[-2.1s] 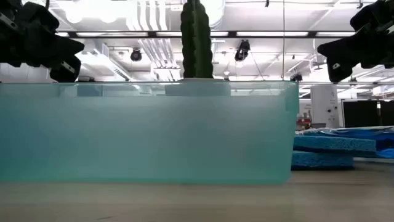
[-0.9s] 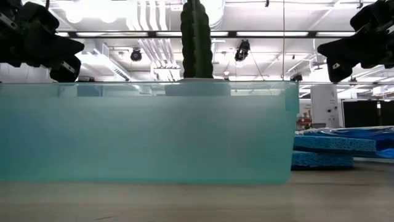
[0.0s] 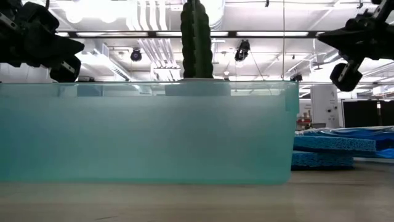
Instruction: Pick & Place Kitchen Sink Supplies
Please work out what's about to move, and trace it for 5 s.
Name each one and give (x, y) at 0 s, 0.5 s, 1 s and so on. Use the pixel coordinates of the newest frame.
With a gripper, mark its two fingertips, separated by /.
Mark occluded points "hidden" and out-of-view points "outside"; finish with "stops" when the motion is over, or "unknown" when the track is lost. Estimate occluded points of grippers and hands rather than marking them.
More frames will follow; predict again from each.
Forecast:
blue dish wand: (360, 141) (360, 141) (360, 141) (360, 141) (359, 139) (356, 131) (352, 122) (339, 98) (284, 11) hidden hidden
robot's left gripper: (78, 54)/(78, 54) (78, 54)/(78, 54) (78, 54)/(78, 54) (78, 54)/(78, 54) (78, 54)/(78, 54) (78, 54)/(78, 54) (78, 54)/(78, 54) (78, 54)/(78, 54) (78, 54)/(78, 54) (87, 43)/(87, 43) outside
robot's right gripper: (317, 38)/(317, 38) (310, 50)/(310, 52) (323, 54)/(331, 78) (326, 68)/(332, 98) (379, 124)/(366, 137) (387, 167)/(367, 166) (357, 156)/(348, 156) (341, 96)/(334, 111) (283, 1)/(284, 31) outside outside

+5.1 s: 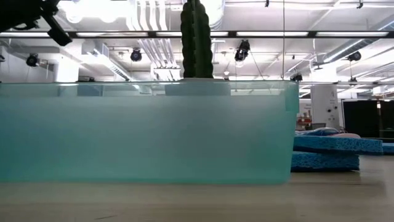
blue dish wand: hidden hidden hidden hidden hidden hidden hidden hidden hidden (121, 11) (110, 40)
robot's left gripper: outside outside outside outside outside outside outside outside outside outside (106, 16)/(115, 13)

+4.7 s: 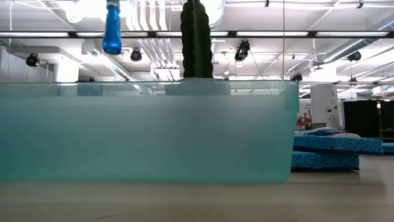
blue dish wand: (113, 17) (108, 55) hidden hidden hidden hidden hidden hidden hidden hidden hidden
robot's left gripper: outside (105, 33)/(113, 31) (105, 63)/(114, 62) (110, 88)/(119, 87) (114, 89)/(123, 88) (116, 90)/(126, 88) (113, 81)/(127, 77) (119, 53)/(130, 43) outside outside outside
robot's right gripper: outside outside outside outside outside outside outside outside (264, 15)/(284, 25) (279, 67)/(298, 72) (295, 108)/(314, 111)

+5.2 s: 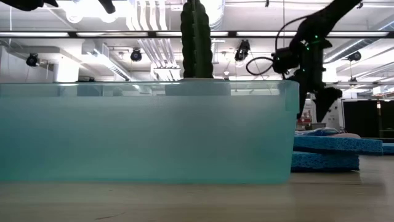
blue dish wand: (318, 134) (319, 134) (316, 132) (303, 107) (285, 67) hidden hidden hidden hidden hidden hidden
robot's right gripper: (298, 119)/(318, 122) (304, 138)/(325, 141) (306, 144)/(324, 145) (289, 120)/(305, 125) (269, 62)/(281, 75) outside outside outside outside outside outside

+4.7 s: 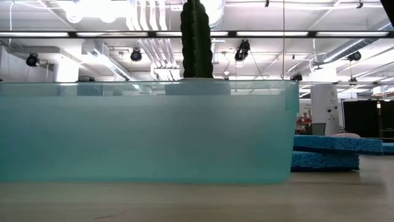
robot's left gripper: outside outside outside outside outside (121, 3)/outside (128, 27)/(129, 26) (131, 25)/(132, 25) outside outside outside

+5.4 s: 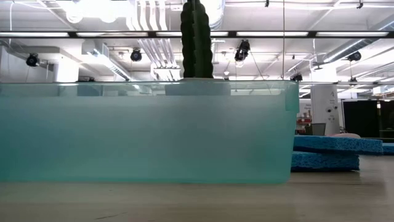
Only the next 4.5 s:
blue sponge: (336, 146) (336, 146) (336, 146) (336, 146) (336, 146) (323, 143) stops
blue sponge: (323, 162) (323, 162) (323, 162) (323, 162) (323, 162) (316, 158) stops

